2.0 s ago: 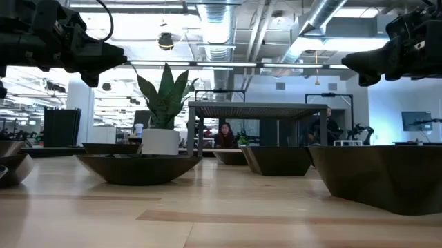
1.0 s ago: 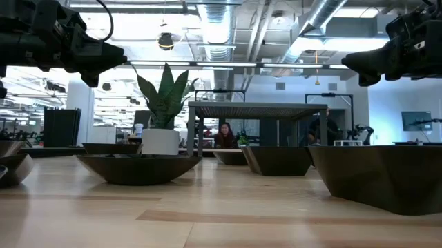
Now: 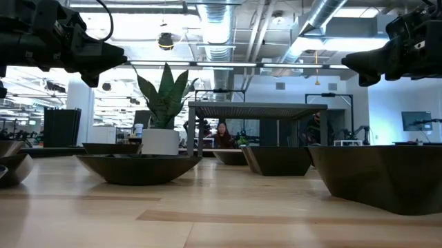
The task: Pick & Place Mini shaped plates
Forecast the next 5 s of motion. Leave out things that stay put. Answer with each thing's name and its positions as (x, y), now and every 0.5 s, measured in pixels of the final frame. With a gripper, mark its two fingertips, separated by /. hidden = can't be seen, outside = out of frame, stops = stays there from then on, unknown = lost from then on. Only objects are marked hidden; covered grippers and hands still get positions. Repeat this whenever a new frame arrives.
mini black shallow plate: hidden hidden hidden hidden hidden hidden hidden hidden hidden (184, 150) (216, 73)
robot's left gripper: (127, 59)/(124, 53) (127, 59)/(124, 53) (127, 59)/(124, 53) (127, 59)/(124, 53) (126, 35)/(123, 28) (150, 42)/(146, 34) (159, 119)/(152, 116) (176, 140)/(165, 138) (174, 159)/(166, 160) (179, 154)/(178, 154) (221, 52)/(221, 52)
robot's right gripper: (345, 60)/(341, 63) (345, 60)/(341, 63) (345, 60)/(341, 63) (345, 60)/(341, 63) (345, 60)/(341, 63) (348, 32)/(344, 36) (346, 29)/(343, 33) (342, 31)/(335, 43) (331, 41)/(326, 53) (332, 37)/(327, 48) (332, 37)/(327, 47)

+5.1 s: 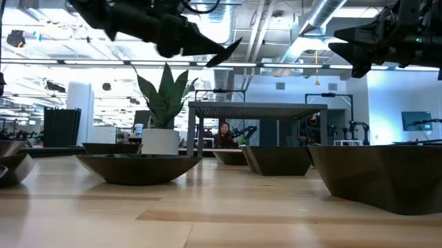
mini black shallow plate: (224, 54) (226, 93) (220, 95) (217, 98) stops
mini black shaped plate: (3, 171) (3, 171) (3, 171) (3, 171) (3, 171) (3, 171) (3, 171) (11, 170) (30, 169) stops
robot's left gripper: (223, 50)/(223, 50) (226, 90)/(226, 90) (217, 98)/(217, 98) (217, 98)/(217, 98) (220, 54)/(220, 56) (169, 32)/(159, 20) (6, 88)/outside outside (1, 143)/outside (25, 153)/outside (20, 180)/outside
robot's right gripper: (332, 36)/(327, 46) (331, 40)/(326, 50) (330, 47)/(325, 57) (330, 48)/(325, 58) (330, 48)/(325, 58) (332, 33)/(327, 43) (342, 6)/(336, 16) (312, 23)/(306, 35) (280, 57)/(277, 68) (276, 68)/(273, 77) (276, 67)/(273, 77)

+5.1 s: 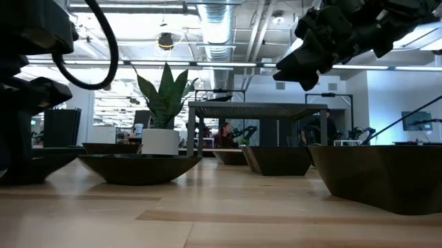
mini black shaped plate: (32, 169) (132, 90) (204, 45) (221, 61) (220, 83) (218, 90) (217, 97) stops
robot's left gripper: (18, 176)/(4, 179) (115, 45)/(115, 44) (210, 37)/(210, 37) (222, 68)/(222, 69) (220, 89)/(220, 89) (216, 93)/(216, 94) (223, 70)/(222, 73) (210, 89)/(210, 91) (208, 96)/(208, 98) (210, 96)/(210, 97) (206, 91)/(206, 92)

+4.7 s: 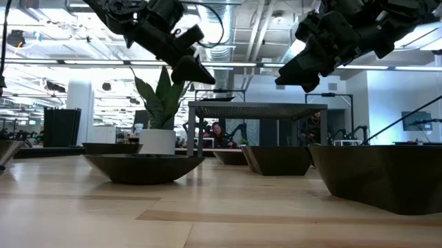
robot's left gripper: (213, 81)/(213, 83) (206, 99)/(206, 99) (203, 100)/(203, 100) (203, 99)/(203, 99) (202, 51)/(201, 51) (120, 10)/outside outside outside outside outside outside
robot's right gripper: (278, 73)/(275, 82) (279, 73)/(275, 82) (279, 73)/(275, 82) (279, 73)/(275, 82) (279, 74)/(276, 83) (279, 74)/(276, 83) (274, 63)/(269, 70) (271, 58)/(267, 64) stops

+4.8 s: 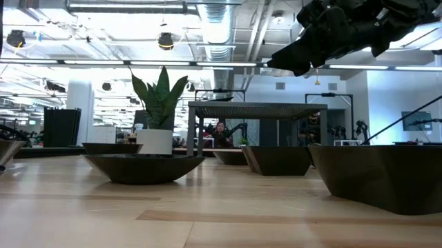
mini black shaped plate: hidden hidden hidden hidden (74, 90) (200, 51) (217, 80) (216, 89) (215, 92) (216, 96) (216, 97)
robot's left gripper: outside outside outside outside (90, 75)/(90, 75) (221, 26)/(221, 26) (223, 78)/(223, 78) (223, 84)/(223, 84) (221, 86)/(221, 86) (226, 87)/(226, 89) (231, 50)/(231, 50)
robot's right gripper: (271, 58)/(267, 64) (271, 58)/(267, 64) (271, 57)/(267, 64) (271, 57)/(267, 64) (271, 56)/(267, 63) (272, 59)/(268, 67) (275, 62)/(271, 71) (278, 58)/(272, 68) (278, 58)/(272, 68) (278, 57)/(272, 67) (285, 79)/(280, 87)

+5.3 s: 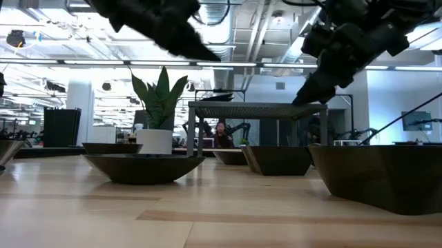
robot's left gripper: (219, 61)/(218, 60) (206, 83)/(204, 83) (209, 79)/(207, 78) (210, 78)/(208, 77) (211, 76)/(209, 76) (212, 74)/(211, 73) (213, 72)/(212, 71) (211, 44)/(206, 42) (208, 33)/(201, 31) stops
robot's right gripper: (297, 95)/(293, 103) (300, 89)/(292, 98) (398, 95)/(368, 121) outside outside outside/(420, 178) (419, 188)/(408, 187) (366, 83)/(365, 83) (366, 123)/(357, 128) (380, 161)/(360, 162) (390, 195)/(377, 194)

